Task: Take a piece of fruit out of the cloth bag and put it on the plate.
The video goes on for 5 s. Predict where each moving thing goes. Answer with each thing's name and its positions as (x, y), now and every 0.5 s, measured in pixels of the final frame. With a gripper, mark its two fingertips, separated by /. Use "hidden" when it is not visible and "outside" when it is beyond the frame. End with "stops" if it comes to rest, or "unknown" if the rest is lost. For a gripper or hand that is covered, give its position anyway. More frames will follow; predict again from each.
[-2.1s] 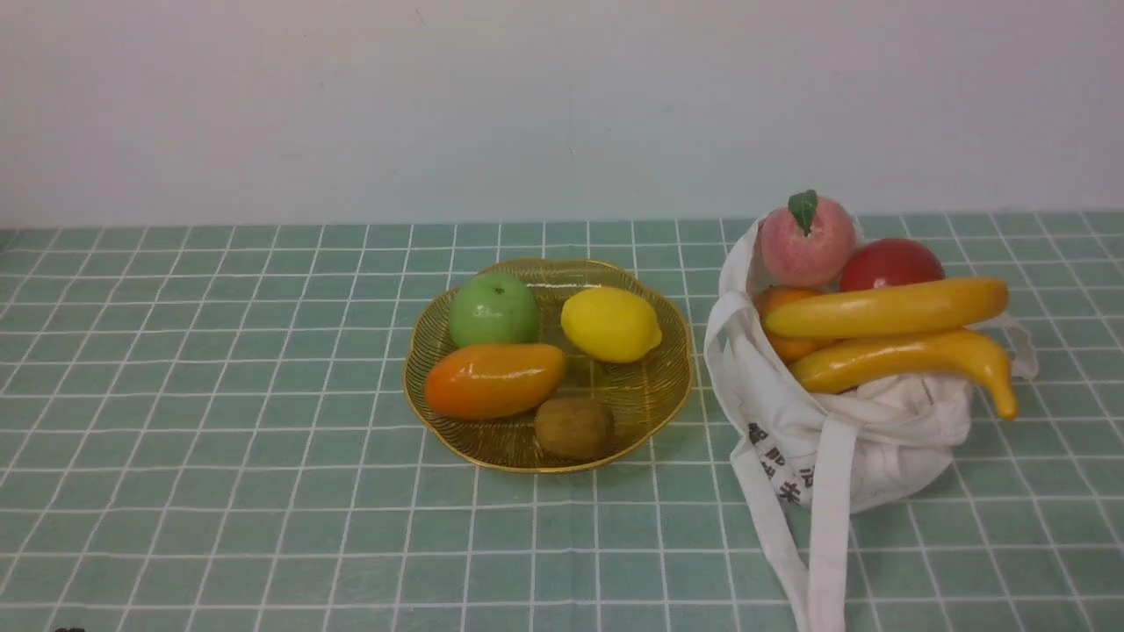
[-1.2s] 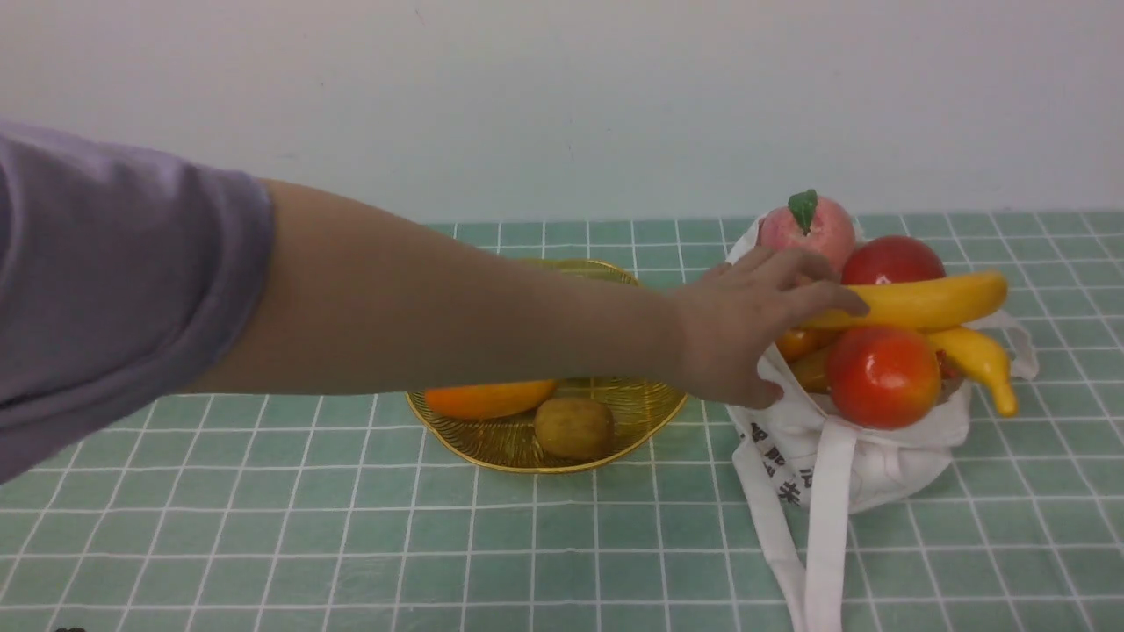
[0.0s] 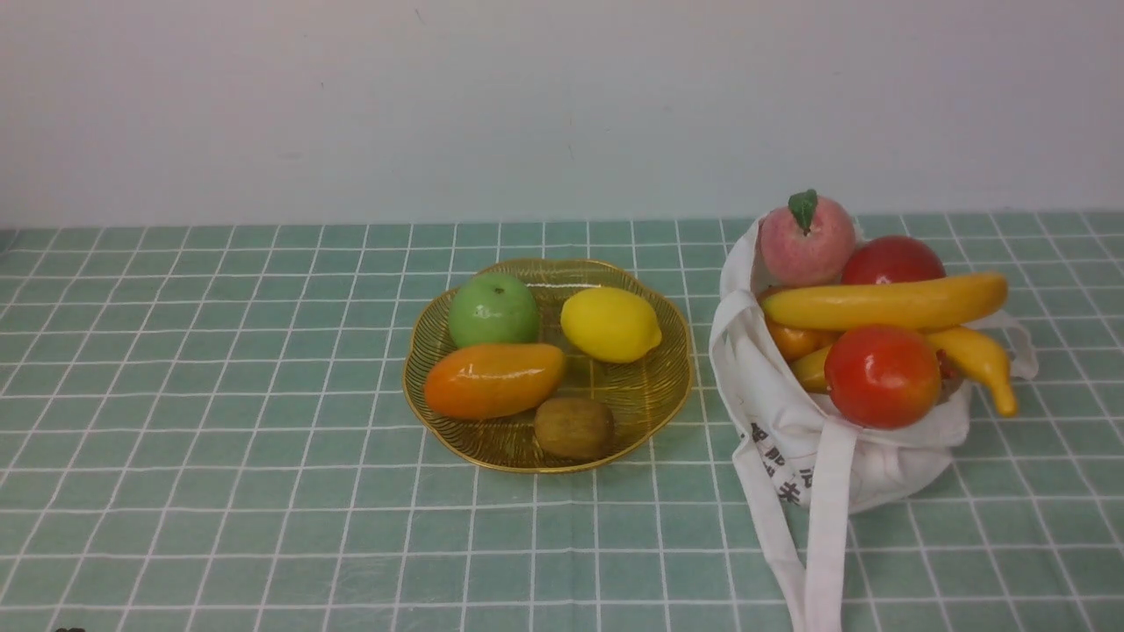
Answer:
red tomato: (882, 376) (882, 376) (882, 376) (882, 376) (882, 376) (882, 376) (882, 376) (880, 376) (897, 341) (724, 333) (624, 337)
robot's right gripper: outside outside outside outside (1048, 375)/(1060, 377) (867, 360)/(943, 354) (848, 351)/(940, 347) (844, 364)/(927, 361) (866, 327)/(948, 323) (686, 297)/(753, 285) (608, 337)/(675, 317)

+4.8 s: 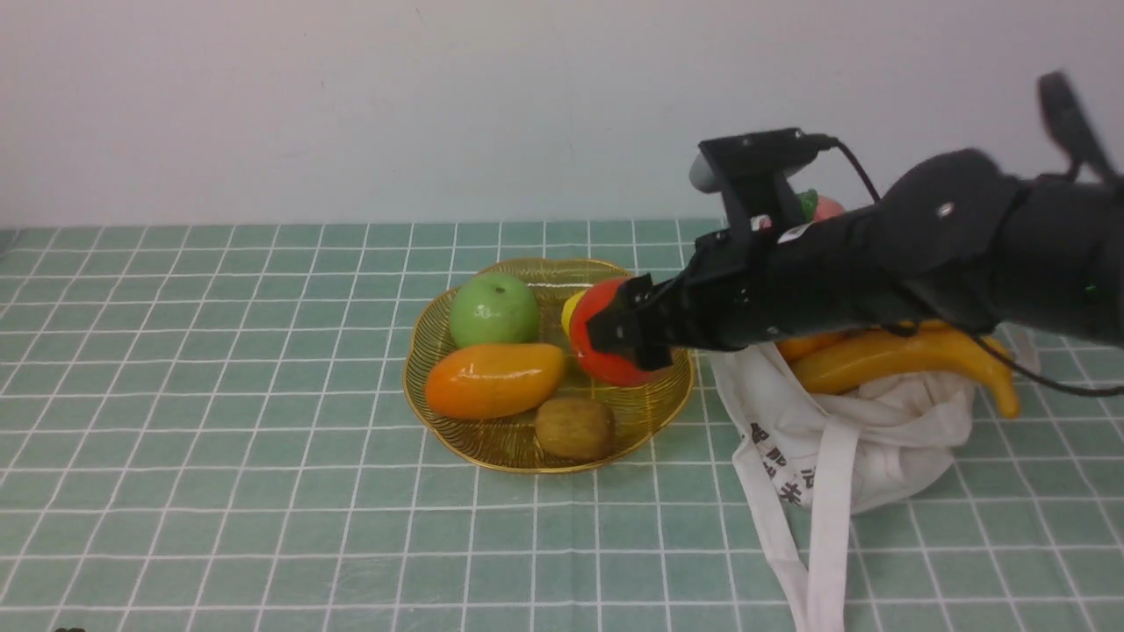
red tomato: (616, 332) (632, 342) (613, 381) stops
yellow lemon: (611, 325) (609, 323) (606, 309) (603, 303) stops
brown kiwi: (574, 427) (574, 427) (541, 432) stops
robot's right gripper: (600, 332)/(667, 310) (606, 342)/(673, 324) (592, 356)/(664, 333) (670, 287)/(710, 267) (1105, 370)/(1106, 370) outside outside outside outside outside outside

